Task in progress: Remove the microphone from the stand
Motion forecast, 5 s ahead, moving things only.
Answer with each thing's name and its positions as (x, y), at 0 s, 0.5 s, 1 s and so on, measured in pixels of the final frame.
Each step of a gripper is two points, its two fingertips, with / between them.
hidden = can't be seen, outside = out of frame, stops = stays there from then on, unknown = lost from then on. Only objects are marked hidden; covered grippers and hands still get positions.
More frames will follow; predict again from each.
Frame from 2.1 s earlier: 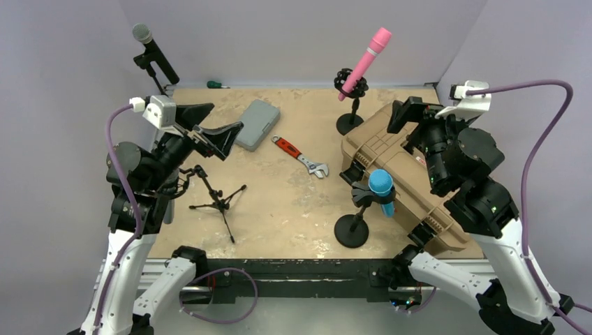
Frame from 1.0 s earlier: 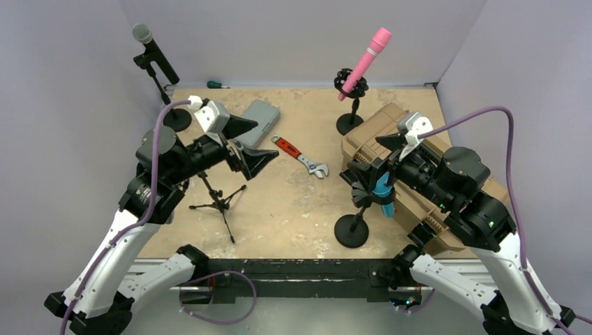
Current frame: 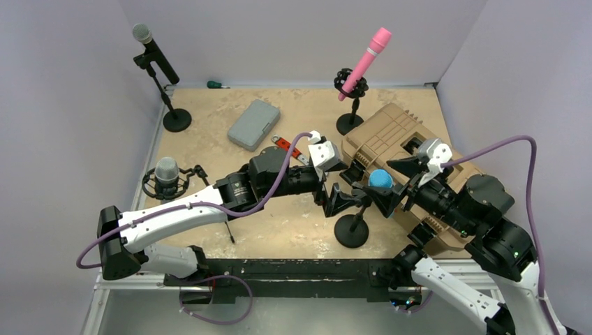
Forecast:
blue microphone: (383, 192) (383, 192) (383, 192) (383, 191) (386, 185) (410, 168) (448, 159) (431, 152) (390, 152) (358, 158) (330, 175)
robot's left gripper: (348, 167)/(360, 200) (355, 171)/(366, 204) (363, 179)/(372, 209) (366, 189)/(368, 199) (366, 187)/(369, 200) (367, 186)/(371, 201) (367, 185)/(371, 202) (355, 179)/(365, 211) (340, 135)/(358, 170) (355, 162)/(359, 174) (319, 156)/(327, 164)
robot's right gripper: (363, 183)/(385, 160) (362, 183)/(377, 167) (363, 182)/(375, 169) (362, 181)/(373, 168) (361, 174)/(373, 161) (392, 154)/(406, 142) (457, 139)/(473, 126) (431, 132)/(447, 119) (388, 132)/(398, 119) (353, 143)/(359, 131) (357, 140)/(378, 121)

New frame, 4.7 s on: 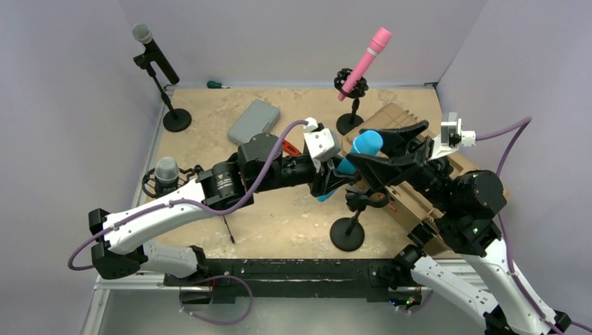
blue microphone: (350, 164) (311, 185) (285, 204) (295, 210) (297, 210) (305, 211) (304, 210) (301, 209) (303, 210) stops
robot's left gripper: (350, 164)/(354, 175) (293, 164)/(303, 167) (278, 200)/(286, 201) (283, 205)/(299, 206) (282, 188)/(310, 192) (295, 140)/(318, 155) (339, 170)/(344, 182) (356, 185)/(364, 191) (358, 188)/(367, 194) (354, 197)/(364, 204) (351, 202)/(363, 209)
robot's right gripper: (347, 149)/(359, 128) (377, 134)/(404, 123) (388, 134)/(416, 127) (390, 135)/(418, 128) stops

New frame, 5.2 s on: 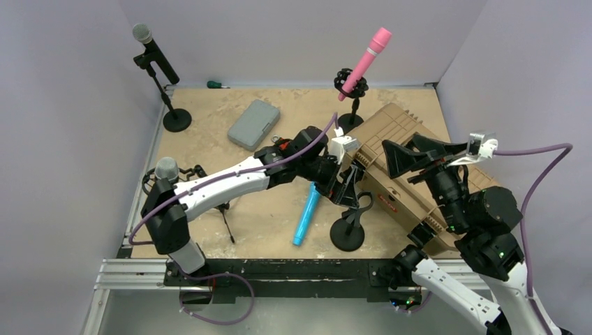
silver microphone: (167, 189) (167, 189) (167, 189) (167, 189) (167, 189) (167, 189) (167, 189) (171, 185) (179, 179) (180, 179) hidden
black tripod stand with shock mount: (198, 196) (198, 196) (198, 196) (198, 196) (198, 196) (198, 196) (198, 196) (201, 192) (207, 186) stops
robot's left gripper: (342, 193)/(357, 205) (272, 132)/(302, 151) (200, 123)/(238, 138) (144, 134)/(186, 145) (112, 154)/(155, 163) (116, 160)/(159, 170) (121, 163)/(162, 173) (141, 163)/(180, 174) (155, 153)/(193, 162) (167, 152)/(195, 157) (173, 153)/(194, 156)
robot's right gripper: (383, 138)/(412, 132) (363, 140)/(391, 133) (314, 142)/(339, 131) (224, 197)/(242, 176) (215, 211)/(229, 192) (215, 201)/(225, 185) (205, 194)/(220, 176) (210, 189)/(224, 172) (215, 183)/(228, 167) (217, 185)/(230, 169) (218, 187)/(231, 171)

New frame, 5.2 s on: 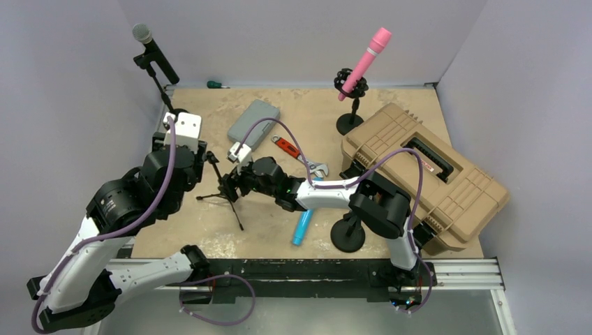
silver microphone: hidden (180, 155) (183, 129) (173, 106) (211, 113) (259, 156) (284, 198) (291, 207) (291, 210) (292, 212) (297, 215)
robot's left gripper: (175, 150)/(195, 154) (172, 129)/(194, 134) (165, 98)/(188, 104) (161, 76)/(185, 84) (185, 80)/(207, 87) (279, 128)/(293, 133) (294, 178)/(306, 183) (296, 182)/(308, 186) (295, 188)/(307, 191) (295, 190)/(307, 193) (293, 183)/(312, 187)
robot's right gripper: (219, 187)/(232, 171) (220, 187)/(233, 171) (219, 188)/(234, 171) (218, 185)/(234, 166) (259, 166)/(282, 150) (309, 145)/(334, 131) (322, 153)/(347, 138) (319, 160)/(342, 146) (317, 162)/(340, 147) stops

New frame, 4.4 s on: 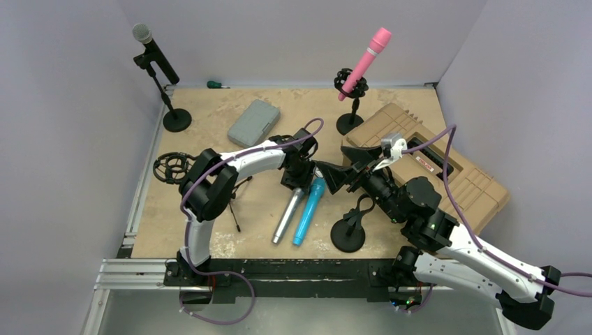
black tripod stand with shock mount: (204, 184) (204, 184) (204, 184) (204, 184) (204, 184) (204, 184) (204, 184) (204, 184) (206, 181) (211, 171) (214, 167)
robot's left gripper: (296, 190)/(308, 193) (293, 185)/(312, 190) (282, 160)/(304, 168) (216, 127)/(248, 141) (164, 132)/(201, 143) (168, 141)/(205, 152) (170, 141)/(206, 153) (174, 140)/(209, 152) stops
robot's right gripper: (317, 161)/(340, 147) (314, 162)/(337, 147) (308, 163)/(331, 149) (293, 163)/(316, 153) (236, 168)/(254, 159) (227, 193)/(236, 188) (225, 184)/(231, 181) (225, 183)/(229, 181) (226, 181)/(227, 180) (224, 176)/(227, 173) (231, 174)/(234, 170)

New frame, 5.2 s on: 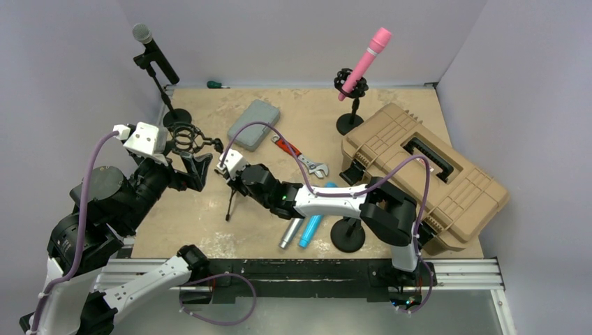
robot's left gripper: (176, 141)/(211, 153) (176, 141)/(211, 153) (174, 142)/(210, 154) (176, 143)/(211, 155) (176, 143)/(211, 155) (179, 142)/(213, 154) (172, 143)/(208, 153) (165, 143)/(201, 151) (166, 144)/(202, 152) (183, 143)/(217, 151) (193, 143)/(226, 152)
robot's right gripper: (233, 174)/(236, 170) (229, 172)/(241, 160) (232, 177)/(240, 172) (230, 180)/(238, 177) (230, 176)/(235, 174) (230, 170)/(233, 168) (232, 170)/(235, 167) (233, 172)/(235, 169) (236, 178)/(238, 174) (236, 182)/(239, 178) (237, 176)/(250, 162)

